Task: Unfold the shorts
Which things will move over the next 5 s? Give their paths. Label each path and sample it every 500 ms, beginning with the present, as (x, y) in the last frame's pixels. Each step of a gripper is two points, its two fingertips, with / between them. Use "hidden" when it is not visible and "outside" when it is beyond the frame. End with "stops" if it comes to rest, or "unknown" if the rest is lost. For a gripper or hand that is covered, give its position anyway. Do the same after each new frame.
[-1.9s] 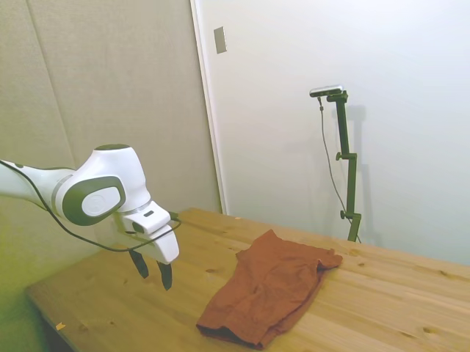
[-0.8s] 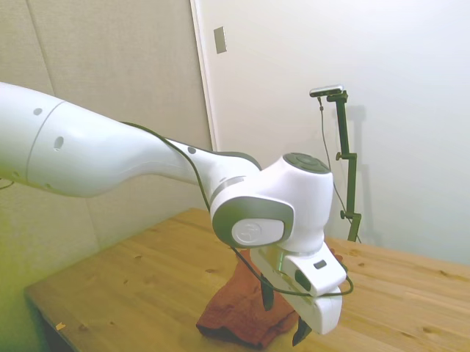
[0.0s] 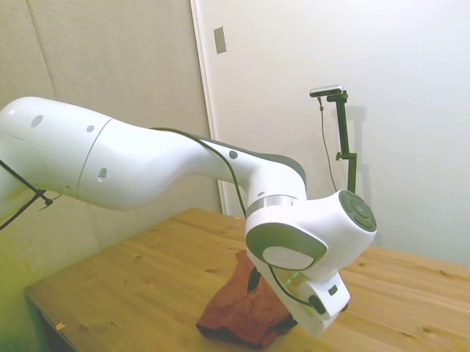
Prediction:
rust-red shorts: (266, 288) (266, 288) (264, 287) (263, 287) (263, 287) (259, 287) (252, 287) (245, 287) stops
gripper: (275, 326)/(253, 293) (270, 328)/(248, 296) (259, 323)/(237, 292) (253, 335)/(238, 312) (246, 333)/(240, 324) (240, 311)/(239, 311) (208, 266)/(208, 266) (175, 263)/(175, 263) (166, 275)/(162, 272) (233, 240)/(218, 232) (293, 237)/(273, 226)

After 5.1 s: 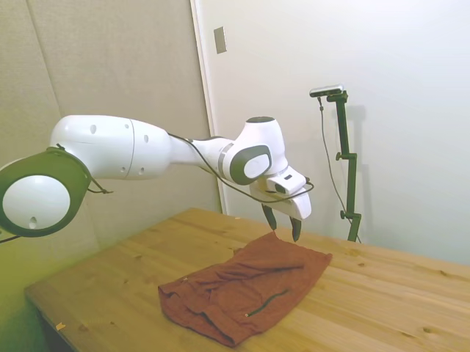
gripper: (298, 239)/(278, 229) (306, 255)/(292, 245) (304, 262)/(290, 251) (301, 266)/(290, 257) (298, 263)/(293, 259) (297, 255)/(297, 255) (284, 234)/(284, 234) (251, 210)/(251, 210) (237, 204)/(237, 204) (225, 210)/(225, 210) (226, 210)/(224, 208)

